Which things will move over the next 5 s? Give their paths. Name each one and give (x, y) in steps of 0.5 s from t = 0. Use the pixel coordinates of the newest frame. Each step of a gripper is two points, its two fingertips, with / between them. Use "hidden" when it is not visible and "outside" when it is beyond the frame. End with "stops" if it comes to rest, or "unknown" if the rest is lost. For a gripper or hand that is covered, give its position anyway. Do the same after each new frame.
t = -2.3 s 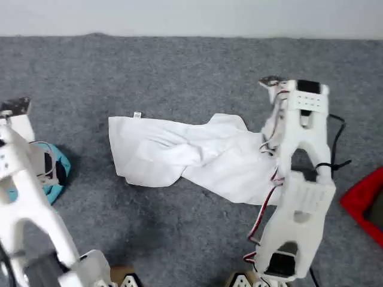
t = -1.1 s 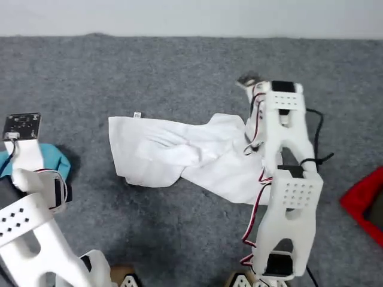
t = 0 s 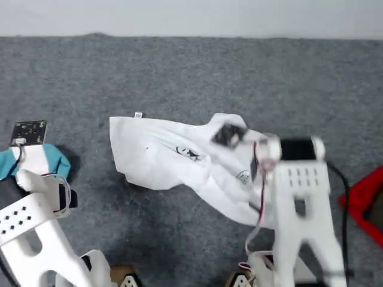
white printed T-shirt: (200, 163) (203, 168) (203, 169) (203, 170) (203, 170) (203, 170) (203, 170) (203, 170) (210, 164) (225, 156) (230, 155)
left gripper: (75, 206)/(56, 210) (75, 206)/(56, 210) (75, 206)/(56, 210) (75, 206)/(56, 210) (75, 206)/(56, 210) (75, 206)/(56, 210) (75, 206)/(56, 210) (75, 206)/(56, 210) (75, 206)/(56, 210) (75, 206)/(56, 210) (102, 194)/(81, 196)
right gripper: (262, 213)/(267, 209) (266, 242)/(272, 238) (281, 194)/(295, 185) (270, 159)/(290, 149) (252, 152)/(272, 143) (265, 136)/(283, 128) (263, 134)/(281, 126) (253, 145)/(266, 139) (263, 133)/(269, 129) (279, 110)/(285, 107) (273, 113)/(287, 106)

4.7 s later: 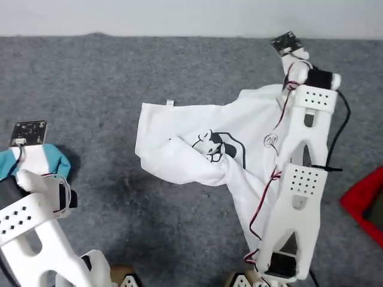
white printed T-shirt: (230, 155) (230, 155) (230, 155) (230, 155) (230, 155) (229, 155) (222, 161) stops
left gripper: (75, 206)/(56, 210) (120, 187)/(97, 187) (166, 166)/(140, 161) (175, 166)/(152, 160) (164, 165)/(149, 160) (153, 163)/(146, 160) (110, 193)/(101, 189) (107, 187)/(91, 182) (145, 125)/(123, 124) (159, 120)/(137, 119) (158, 125)/(148, 123)
right gripper: (284, 106)/(290, 103) (266, 117)/(285, 109) (275, 159)/(295, 152) (282, 186)/(301, 178) (280, 194)/(299, 186) (279, 202)/(298, 194) (278, 204)/(297, 196) (280, 200)/(299, 193) (284, 192)/(303, 185) (290, 192)/(309, 185) (302, 196)/(320, 190)

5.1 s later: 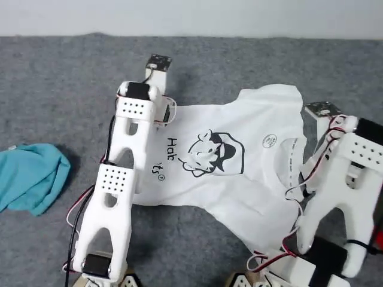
white printed T-shirt: (220, 163) (206, 160) (200, 159) (197, 158) (196, 158) (196, 158) (196, 158) (196, 158) (196, 158) (196, 158) (194, 153)
left gripper: (157, 126)/(150, 124) (129, 114)/(124, 113) (115, 109)/(104, 110) (105, 105)/(86, 109) (96, 141)/(73, 142) (83, 162)/(60, 166) (111, 192)/(89, 182) (117, 200)/(97, 191) (124, 201)/(108, 194) (125, 200)/(116, 194) (111, 189)/(106, 186)
right gripper: (305, 197)/(323, 191) (305, 197)/(323, 191) (290, 184)/(309, 176) (272, 167)/(291, 157) (257, 122)/(276, 112) (250, 134)/(267, 125) (255, 152)/(273, 144) (258, 206)/(278, 199) (254, 244)/(271, 235) (247, 241)/(259, 234) (257, 228)/(263, 224)

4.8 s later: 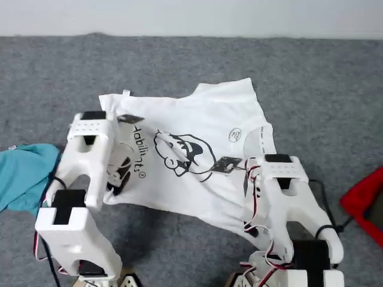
white printed T-shirt: (195, 157) (192, 147) (191, 145) (194, 152) (192, 139) (192, 134) (189, 128) (189, 128) (189, 128) (189, 128) (191, 120)
left gripper: (116, 195)/(110, 191) (105, 181)/(100, 178) (97, 189)/(92, 186) (91, 208)/(86, 205) (97, 164)/(92, 161) (112, 128)/(107, 127) (113, 107)/(103, 106) (107, 103)/(90, 106) (107, 152)/(89, 143) (127, 190)/(113, 181) (134, 169)/(120, 161)
right gripper: (253, 237)/(259, 233) (263, 214)/(268, 210) (275, 210)/(280, 206) (276, 228)/(281, 225) (275, 188)/(280, 184) (266, 131)/(271, 127) (241, 105)/(249, 101) (248, 109)/(262, 100) (253, 131)/(272, 123) (263, 167)/(281, 158) (257, 169)/(274, 161)

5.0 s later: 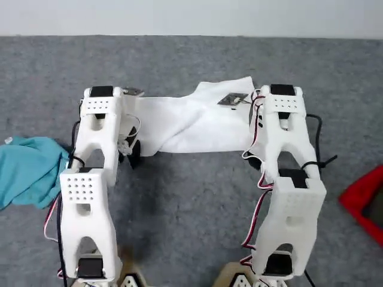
white printed T-shirt: (191, 120) (191, 121) (191, 121) (192, 123) (193, 125) (195, 129) (196, 131) (194, 131) (196, 146) (195, 164) (192, 176)
left gripper: (134, 169)/(120, 161) (131, 161)/(121, 155) (128, 152)/(123, 149) (124, 149)/(119, 146) (123, 155)/(118, 152) (133, 159)/(119, 155) (141, 154)/(116, 155) (127, 146)/(113, 148) (118, 166)/(112, 163) (108, 189)/(99, 185) (92, 203)/(79, 198)
right gripper: (257, 169)/(274, 161) (254, 165)/(265, 159) (250, 161)/(257, 157) (250, 162)/(256, 159) (254, 167)/(260, 163) (257, 174)/(263, 170) (257, 179)/(263, 176) (255, 180)/(261, 176) (260, 195)/(266, 191) (270, 206)/(279, 202) (278, 210)/(293, 204)

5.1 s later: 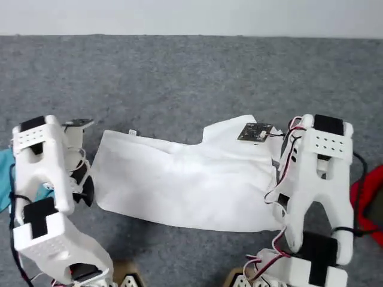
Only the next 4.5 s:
white printed T-shirt: (191, 178) (191, 178) (191, 177) (189, 169) (189, 167) (189, 167) (190, 165) (191, 160) (193, 156) (194, 155)
left gripper: (89, 206)/(75, 201) (84, 217)/(71, 214) (80, 219)/(67, 217) (82, 221)/(68, 219) (81, 224)/(70, 222) (75, 224)/(70, 221) (77, 226)/(72, 224) (83, 233)/(78, 231) (82, 235)/(78, 232) (83, 208)/(78, 206)
right gripper: (280, 210)/(296, 204) (253, 194)/(273, 186) (254, 169)/(270, 162) (255, 145)/(263, 140) (253, 127)/(268, 120) (237, 154)/(255, 144) (227, 168)/(242, 159) (221, 147)/(229, 141) (222, 137)/(231, 131) (245, 149)/(260, 141)

